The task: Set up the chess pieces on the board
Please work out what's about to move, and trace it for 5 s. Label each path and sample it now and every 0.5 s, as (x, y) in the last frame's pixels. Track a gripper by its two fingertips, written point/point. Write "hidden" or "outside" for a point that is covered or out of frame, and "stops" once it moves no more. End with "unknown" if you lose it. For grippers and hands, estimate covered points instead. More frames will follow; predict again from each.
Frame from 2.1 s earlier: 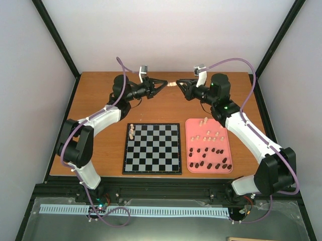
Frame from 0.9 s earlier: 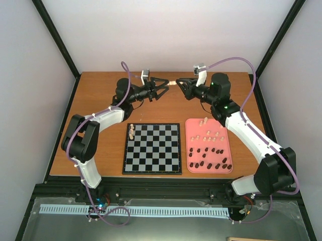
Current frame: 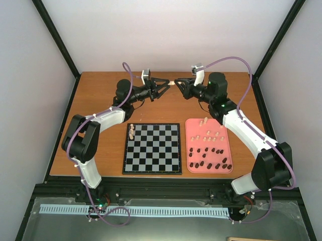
cream chess piece: (170, 83) (169, 82) (169, 83) (161, 85) (135, 82) (119, 72) hidden (100, 73) stops
cream chess piece: (177, 83) (177, 83) (178, 85) (176, 94) (148, 117) hidden hidden hidden hidden hidden hidden
robot's left gripper: (170, 86)/(169, 81) (170, 84)/(169, 82) (170, 86)/(170, 85) (166, 89)/(168, 88) (136, 86)/(138, 85) (125, 88)/(125, 88) (120, 89)/(128, 86) (114, 92)/(126, 87) stops
robot's right gripper: (175, 81)/(177, 80) (175, 81)/(177, 80) (177, 83)/(178, 82) (181, 90)/(183, 89) (148, 118)/(150, 116) (132, 139)/(133, 137) (133, 136)/(135, 134) (130, 140)/(131, 138) stops

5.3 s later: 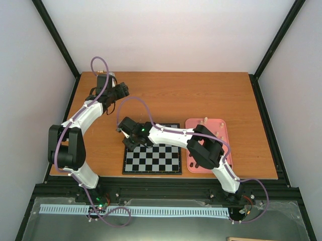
robot's right gripper: (128, 141)/(130, 139) (128, 141)/(130, 139) (129, 143)/(132, 140) (130, 145)/(134, 140) (141, 129)/(149, 122) (191, 116)/(201, 114) (207, 116)/(216, 116) (204, 117)/(212, 117) (204, 117)/(210, 117) (205, 116)/(208, 116) (198, 104)/(201, 104)

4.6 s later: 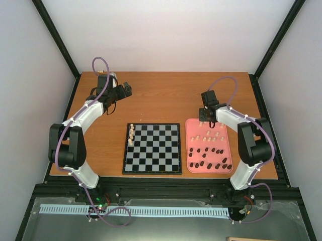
cream chess piece: (205, 120) hidden hidden hidden hidden hidden hidden hidden hidden hidden (130, 148)
robot's right gripper: (206, 116)/(208, 116) (185, 106)/(188, 105) (140, 133)/(143, 131) (131, 144)/(133, 141) (127, 145)/(129, 143) (126, 146)/(128, 144) (126, 146)/(127, 144) (126, 146)/(128, 143) (126, 146)/(128, 143) (125, 149)/(129, 143) (136, 128)/(145, 120)

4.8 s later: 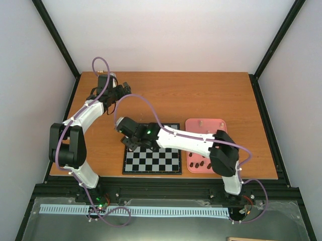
robot's right gripper: (126, 140)/(133, 130) (182, 112)/(193, 109) (198, 121)/(208, 119) (198, 122)/(205, 121) (199, 123)/(202, 122) (192, 117)/(195, 117) (143, 134)/(145, 132) (124, 149)/(125, 146) (124, 156)/(125, 153) stops

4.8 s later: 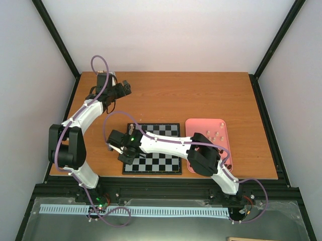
robot's right gripper: (125, 157)/(127, 154) (125, 158)/(127, 155) (125, 157)/(127, 154) (125, 156)/(127, 153) (126, 156)/(127, 152) (127, 155)/(128, 152) (128, 155)/(129, 152) (129, 157)/(131, 152) (124, 154)/(128, 146) (125, 145)/(131, 135) (195, 117)/(204, 115)

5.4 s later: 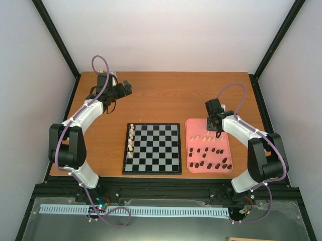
robot's right gripper: (214, 125)/(223, 126) (218, 126)/(225, 127) (220, 126)/(224, 127) (220, 124)/(221, 124) (215, 118)/(222, 119) (218, 122)/(225, 123) (219, 122)/(224, 123) (220, 121)/(222, 122) (172, 121)/(174, 120) (137, 153)/(138, 151) (130, 168)/(131, 166)

